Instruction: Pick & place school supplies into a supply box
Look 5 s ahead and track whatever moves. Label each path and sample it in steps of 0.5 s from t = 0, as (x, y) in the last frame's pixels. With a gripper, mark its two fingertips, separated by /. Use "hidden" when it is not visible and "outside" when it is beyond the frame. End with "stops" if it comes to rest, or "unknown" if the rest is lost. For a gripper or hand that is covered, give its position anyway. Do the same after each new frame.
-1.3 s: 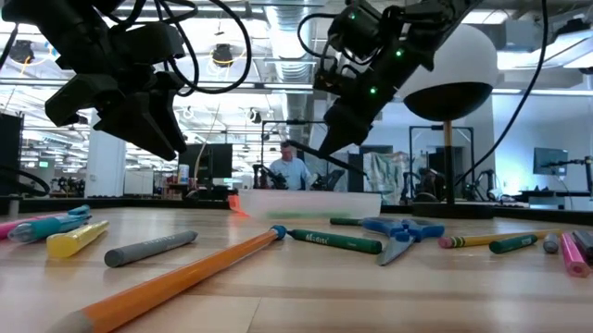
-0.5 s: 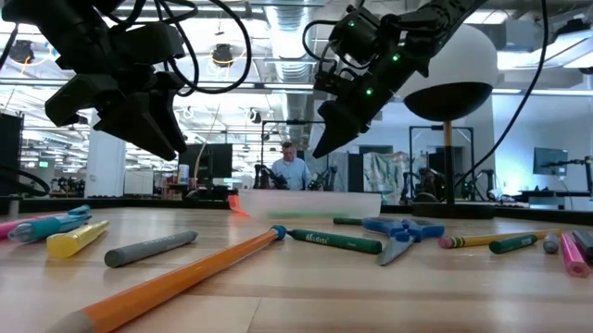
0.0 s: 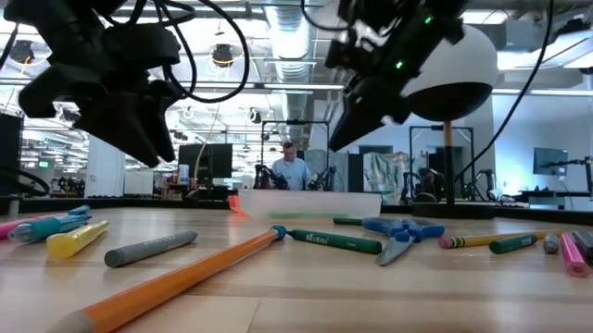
yellow highlighter: (76, 240) (76, 240) (76, 240) (76, 240) (109, 237) (170, 230) (190, 227) stops
gray crayon: (150, 249) (150, 249) (150, 249) (150, 249) (179, 248) (227, 247) (233, 247) stops
robot's left gripper: (171, 160)/(157, 164) (130, 201)/(89, 202) (128, 218)/(85, 222) (120, 241)/(74, 246) (146, 240)/(118, 244) (159, 239)/(156, 240) (175, 232)/(168, 234) (171, 230)/(164, 231) (184, 227)/(160, 230) (192, 242)/(171, 246) (182, 241)/(177, 242)
robot's right gripper: (332, 149)/(331, 146) (389, 115)/(383, 113) (447, 77)/(438, 75) (483, 58)/(471, 56) (478, 57)/(468, 56) (474, 47)/(465, 48) stops

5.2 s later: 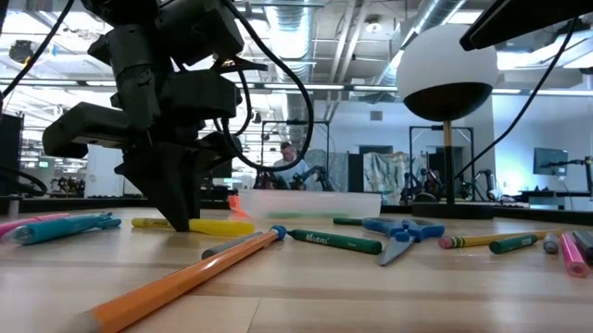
yellow highlighter: (194, 227) (227, 203) (260, 179) (294, 154) (302, 154) (298, 209) stops
robot's left gripper: (180, 242)/(178, 242) (212, 213)/(209, 214) (266, 160)/(265, 161) (298, 155)/(297, 156) (306, 156)/(306, 156) (307, 174)/(307, 177) (277, 143)/(273, 143) (202, 141)/(187, 139) (167, 113)/(152, 112) (165, 106)/(151, 105) (166, 106)/(152, 106)
robot's right gripper: (475, 45)/(465, 46) (475, 45)/(465, 46) (476, 49)/(466, 50) (476, 49)/(466, 50) (476, 49)/(466, 50) (472, 51)/(463, 51) (456, 143)/(451, 137) (380, 170)/(380, 165) (360, 191)/(362, 188) (360, 218)/(363, 214) (358, 211)/(357, 206)

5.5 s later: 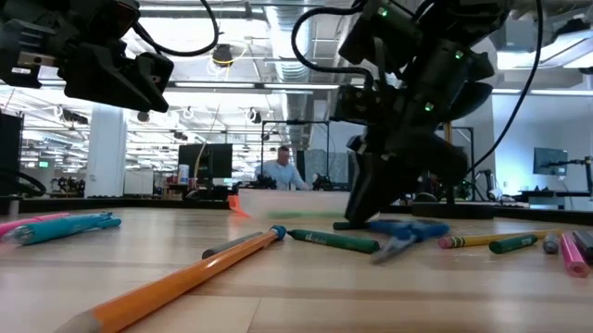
dark green marker: (381, 225) (381, 225) (383, 225) (362, 206) (341, 188) (315, 166) (320, 174) (322, 179) hidden hidden hidden
robot's left gripper: (166, 106)/(152, 105) (166, 106)/(152, 105) (166, 106)/(152, 105) (166, 106)/(152, 105) (166, 106)/(152, 105) (166, 106)/(152, 105) (174, 103)/(162, 104) (181, 101)/(171, 102) (180, 104)/(169, 105) (132, 124)/(111, 120) (104, 188)/(75, 186)
robot's right gripper: (351, 221)/(347, 217) (372, 241)/(369, 238) (377, 241)/(377, 241) (364, 230)/(364, 230) (342, 211)/(342, 211) (310, 167)/(310, 166) (316, 175)/(316, 175) (316, 179)/(316, 177) (309, 178)/(310, 173) (310, 139)/(307, 134) (341, 53)/(333, 54)

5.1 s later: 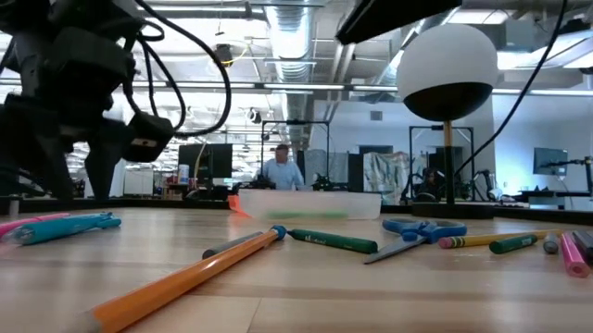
teal pen: (61, 228) (69, 228) (88, 227) (131, 225) (154, 222) (164, 219) (156, 219) (158, 219) (155, 219) (152, 219) (157, 219)
robot's left gripper: (102, 200)/(72, 200) (104, 212)/(74, 216) (106, 213)/(77, 218) (121, 227)/(95, 231) (159, 220)/(143, 224) (165, 220)/(153, 223) (156, 222)/(140, 225) (163, 219)/(148, 223) (151, 224)/(134, 226) (147, 225)/(141, 226) (154, 223)/(148, 225)
robot's right gripper: (352, 40)/(342, 41) outside outside outside outside outside outside stops

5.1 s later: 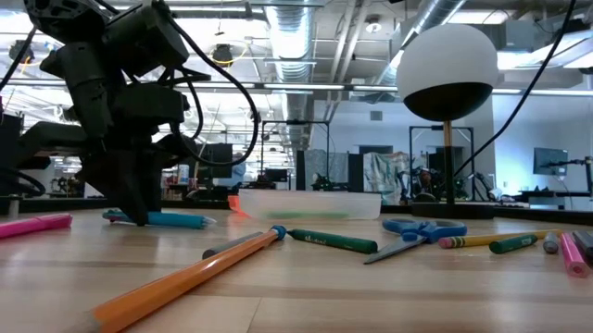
teal pen: (158, 219) (207, 199) (256, 179) (305, 158) (307, 167) (310, 212) stops
blue-handled scissors: (416, 236) (416, 236) (416, 236) (416, 236) (416, 236) (416, 236) (416, 236) (416, 236) (417, 236) (413, 235) (394, 233)
green Madisi crayon: (333, 240) (333, 240) (333, 240) (333, 240) (333, 240) (333, 240) (333, 240) (333, 240) (333, 240) (328, 240) (304, 236)
robot's left gripper: (156, 222)/(150, 224) (202, 180)/(196, 181) (289, 115)/(289, 116) (308, 160)/(309, 161) (309, 169)/(310, 170) (309, 161)/(309, 163) (256, 93)/(246, 90) (201, 112)/(186, 108) (194, 120)/(180, 116) stops
robot's right gripper: outside outside/(393, 2) outside/(385, 7) (393, 48)/(383, 48) (396, 56)/(386, 54) (395, 65)/(388, 64) (419, 149)/(410, 143) (419, 186)/(407, 177) (427, 205)/(409, 195) (434, 222)/(413, 211) (427, 244)/(407, 233)

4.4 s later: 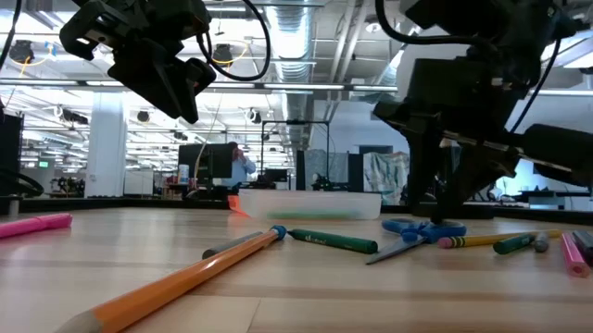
blue-handled scissors: (417, 236) (398, 233) (385, 230) (390, 229) (392, 228) (393, 228) (396, 217) (387, 189) (355, 169) (335, 162) (318, 161)
green Madisi crayon: (333, 240) (308, 236) (292, 230) (291, 228) (287, 227) stops
robot's right gripper: (434, 221)/(413, 210) (428, 245)/(407, 234) (439, 246)/(422, 236) (452, 248)/(435, 240) (454, 248)/(443, 243) (452, 247)/(442, 243) (450, 238)/(439, 234) (428, 185)/(419, 181) (367, 171)/(363, 167) (342, 170)/(340, 166) (333, 164)/(332, 161)

